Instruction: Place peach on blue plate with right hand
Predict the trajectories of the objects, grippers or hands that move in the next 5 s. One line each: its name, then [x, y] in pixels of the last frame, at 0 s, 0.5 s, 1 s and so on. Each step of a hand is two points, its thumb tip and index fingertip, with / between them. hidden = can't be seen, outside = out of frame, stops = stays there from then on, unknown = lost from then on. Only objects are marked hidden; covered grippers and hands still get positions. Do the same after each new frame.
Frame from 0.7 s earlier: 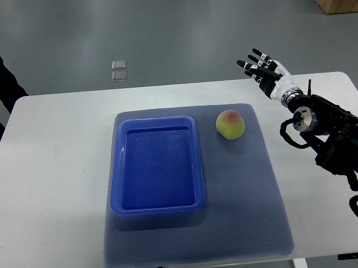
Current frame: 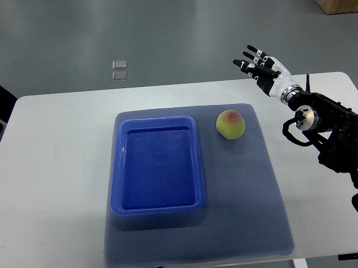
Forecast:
yellow-red peach: [230, 125] [230, 125] [230, 125] [230, 125] [230, 125] [230, 125] [226, 121] [180, 120] [156, 136] [162, 159] [162, 159]
white and black robot hand: [234, 61]/[248, 47] [223, 79]/[222, 53] [216, 101]/[201, 68] [229, 133]/[200, 107] [238, 136]/[208, 113] [244, 138]/[214, 116] [238, 133]/[212, 112] [194, 132]/[165, 112] [171, 144]/[139, 126] [177, 162]/[143, 146] [187, 123]/[163, 101]

